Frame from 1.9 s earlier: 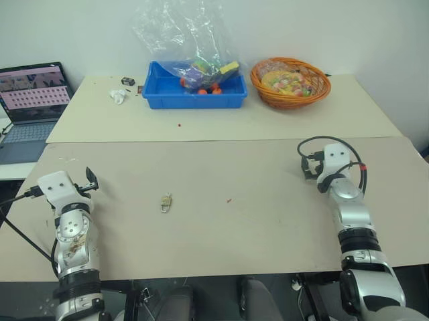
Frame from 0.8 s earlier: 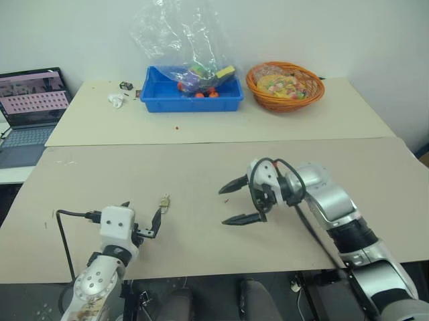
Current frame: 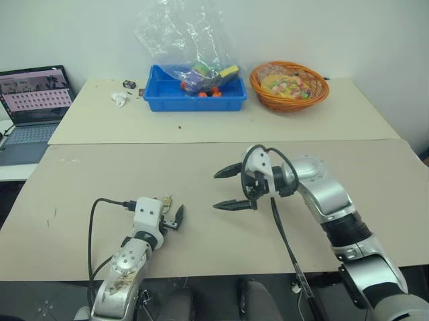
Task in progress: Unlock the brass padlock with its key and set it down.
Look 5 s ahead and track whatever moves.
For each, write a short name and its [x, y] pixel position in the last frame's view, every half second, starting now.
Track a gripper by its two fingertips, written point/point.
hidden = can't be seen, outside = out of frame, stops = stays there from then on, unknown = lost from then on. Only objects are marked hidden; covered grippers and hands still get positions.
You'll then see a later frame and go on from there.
brass padlock with key: [166, 203] [166, 203] [166, 203] [163, 200] [188, 185] [199, 177] [202, 182] [205, 183] [206, 183] [204, 181] [201, 181]
left gripper: [156, 198]/[183, 205] [157, 198]/[182, 203] [163, 200]/[174, 202] [160, 198]/[168, 201] [191, 178]/[193, 187] [202, 170]/[204, 179] [206, 175]/[207, 184] [209, 176]/[210, 185] [210, 176]/[211, 186] [208, 173]/[210, 183] [205, 174]/[205, 183]
right gripper: [212, 207]/[213, 177] [212, 199]/[214, 169] [211, 196]/[214, 167] [210, 195]/[215, 167] [217, 187]/[225, 165] [223, 187]/[233, 169] [213, 191]/[223, 171] [212, 187]/[216, 179] [213, 185]/[214, 183] [211, 182]/[212, 180] [207, 181]/[207, 180]

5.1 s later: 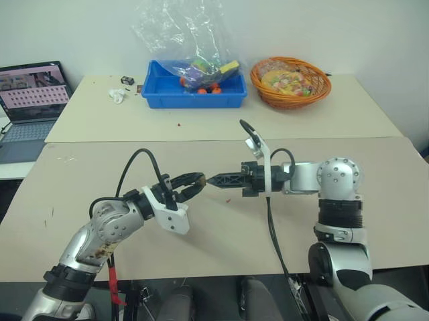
brass padlock with key: [200, 181] [207, 185] [209, 186] [208, 187] [208, 187] [207, 187] [207, 186] [224, 177] [223, 183] [223, 189] [220, 188]
left gripper: [204, 174]/[204, 183] [211, 178]/[212, 187] [213, 179]/[214, 188] [213, 180]/[212, 190] [213, 180]/[212, 190] [212, 179]/[211, 190] [208, 167]/[214, 195] [197, 177]/[202, 186] [204, 184]/[207, 190] [210, 187]/[212, 190] [210, 186]/[212, 189]
right gripper: [206, 181]/[206, 180] [208, 172]/[210, 173] [210, 176]/[213, 177] [206, 189]/[210, 188] [205, 188]/[208, 188] [206, 188]/[208, 187] [207, 188]/[209, 187] [225, 179]/[227, 177] [224, 185]/[226, 183] [224, 191]/[226, 188] [221, 190]/[224, 187]

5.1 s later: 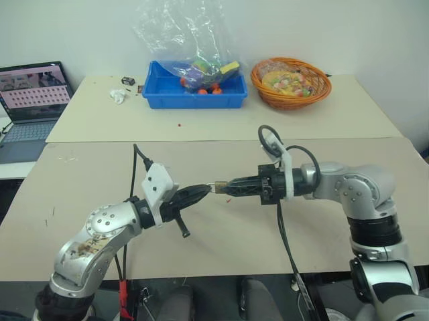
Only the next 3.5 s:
brass padlock with key: [219, 188] [219, 191] [217, 195] [215, 184] [227, 180] [238, 205] [241, 205] [242, 205]
left gripper: [210, 186]/[212, 189] [212, 186]/[213, 188] [211, 186]/[212, 188] [209, 185]/[210, 187] [205, 189]/[206, 191] [204, 195]/[205, 197] [202, 201]/[203, 203] [202, 203]/[203, 205]
right gripper: [221, 190]/[223, 187] [220, 193]/[223, 189] [220, 196]/[223, 192] [218, 184]/[221, 181] [229, 180]/[230, 178] [241, 205]/[243, 201] [254, 201]/[260, 192] [263, 205]/[269, 191]

